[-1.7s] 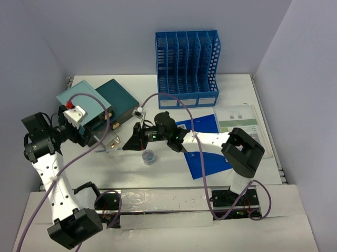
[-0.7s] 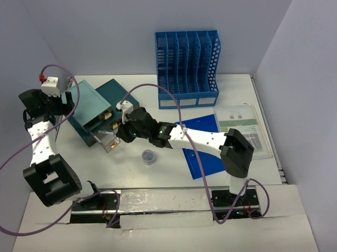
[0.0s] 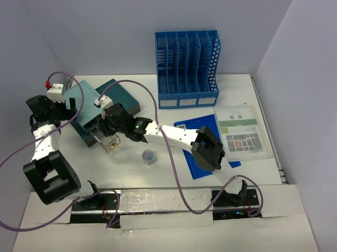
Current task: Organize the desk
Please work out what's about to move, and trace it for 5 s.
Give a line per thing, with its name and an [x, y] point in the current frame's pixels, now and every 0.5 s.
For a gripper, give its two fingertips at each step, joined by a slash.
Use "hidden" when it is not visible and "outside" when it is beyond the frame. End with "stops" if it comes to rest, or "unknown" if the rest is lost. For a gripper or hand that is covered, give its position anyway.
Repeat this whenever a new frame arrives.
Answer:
small clear drawer with gold knob: [106, 139] [106, 139] [104, 137] [99, 132] [92, 124] [90, 123] stops
robot's left gripper: [58, 108]/[76, 109] [58, 108]/[76, 109] [57, 103]/[76, 105] stops
robot's right gripper: [99, 129]/[104, 125] [111, 135]/[117, 129] [113, 152]/[119, 148] [105, 144]/[110, 140] [97, 134]/[102, 130] [94, 126]/[100, 125] [102, 128]/[108, 127] [110, 125]/[116, 127] [112, 123]/[119, 127] [113, 125]/[115, 127] [117, 129]/[120, 131]

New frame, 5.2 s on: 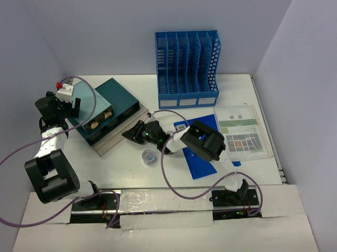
wide clear drawer with gold knob: [117, 126] [123, 131] stops
clear jar of paper clips: [148, 157] [148, 157] [148, 157] hidden hidden hidden hidden hidden [136, 124] stops
robot's left gripper: [59, 102]/[77, 106] [60, 103]/[78, 107] [61, 105]/[79, 109] [65, 119]/[83, 124] [69, 137]/[87, 141] stops
robot's right gripper: [124, 134]/[126, 136] [127, 136]/[139, 138] [128, 141]/[143, 131] [141, 154]/[153, 142] [144, 161]/[151, 153] [127, 148]/[135, 137] [126, 119]/[135, 112] [127, 127]/[139, 117] [145, 113]/[161, 103] [161, 141]/[175, 132] [166, 142]/[175, 136]

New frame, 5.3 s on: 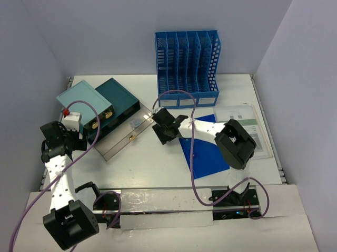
wide clear drawer with gold knob: [123, 131] [123, 131] [123, 131] [123, 131] [123, 131] [121, 129] [112, 121] [107, 115] stops
clear jar of paper clips: hidden hidden hidden [117, 136] [117, 136] [116, 135] [109, 128] hidden hidden hidden hidden
robot's left gripper: [67, 139]/[85, 141] [67, 139]/[85, 141] [67, 139]/[85, 141] [67, 139]/[85, 141] [59, 114]/[79, 117] [62, 105]/[79, 108] [63, 100]/[80, 103] [63, 100]/[80, 103] [66, 103]/[83, 106] [74, 110]/[92, 115] [80, 123]/[98, 128]
robot's right gripper: [164, 140]/[173, 134] [113, 120]/[122, 112] [115, 140]/[122, 132] [113, 138]/[123, 128] [131, 130]/[138, 125] [133, 137]/[135, 137] [119, 127]/[120, 127] [115, 122]/[117, 122] [140, 120]/[147, 118] [179, 153]/[192, 149] [198, 122]/[214, 123]

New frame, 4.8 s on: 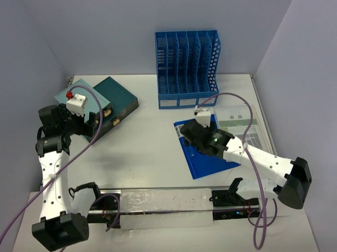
clear document pouch: [243, 132] [243, 132] [243, 132] [243, 132] [242, 133] [241, 135] [239, 137] [238, 137] [240, 137] [240, 139] [234, 140]
robot's left gripper: [78, 118]/[96, 123] [80, 123]/[98, 129] [87, 117]/[103, 124] [99, 113]/[114, 122] [99, 111]/[114, 121] [98, 108]/[113, 118] [99, 109]/[114, 119] [99, 108]/[114, 119] [99, 108]/[114, 119] [106, 109]/[119, 120] [165, 104]/[174, 117]
robot's right gripper: [190, 137]/[206, 137] [210, 126]/[225, 126] [237, 111]/[251, 116] [248, 114]/[262, 119] [241, 115]/[255, 120] [240, 122]/[240, 122] [214, 129]/[222, 128] [212, 131]/[223, 130] [215, 133]/[215, 133] [217, 136]/[217, 136] [213, 131]/[213, 131]

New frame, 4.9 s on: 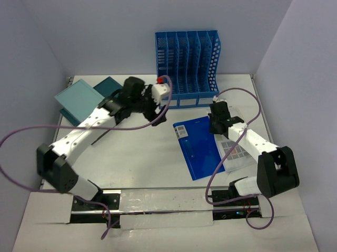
clear document pouch: [234, 140] [233, 140] [232, 141] [231, 142] [231, 141] [227, 134] [224, 112] [220, 91] [215, 68] [202, 38] [193, 35]
robot's left gripper: [158, 106]/[166, 119] [197, 107]/[206, 114] [204, 115]/[215, 118] [213, 120]/[213, 120] [212, 119]/[212, 119] [213, 113]/[213, 113] [207, 104]/[215, 105] [171, 74]/[184, 82] [127, 78]/[143, 89] [108, 87]/[126, 96] [99, 85]/[117, 93]
robot's right gripper: [214, 130]/[214, 130] [213, 132]/[213, 132] [213, 131]/[213, 131] [211, 132]/[211, 132] [204, 134]/[215, 132] [212, 130]/[221, 129] [223, 126]/[223, 126] [225, 114]/[225, 114] [217, 62]/[217, 62] [204, 33]/[204, 33] [196, 33]/[196, 33]

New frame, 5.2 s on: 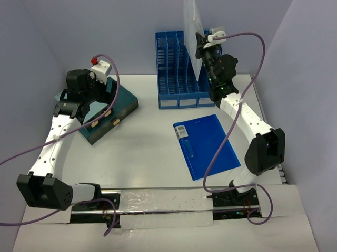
clear document pouch: [194, 34] [194, 33] [195, 33] [195, 38] [192, 52] [190, 62] stops
robot's left gripper: [99, 86]/[117, 93] [101, 87]/[118, 94] [101, 87]/[118, 95] [102, 89]/[119, 95] [102, 90]/[118, 96] [104, 90]/[120, 97] [149, 109]/[157, 117] [178, 116]/[184, 123] [177, 122]/[184, 128] [177, 131]/[181, 134] [175, 133]/[178, 136]
robot's right gripper: [198, 32]/[198, 32] [203, 24]/[203, 24] [197, 32]/[197, 32] [195, 40]/[195, 40] [193, 53]/[193, 53] [188, 65]/[203, 64] [190, 118]/[204, 118] [196, 133]/[210, 134] [196, 138]/[209, 139] [191, 149]/[202, 151] [184, 145]/[194, 148]

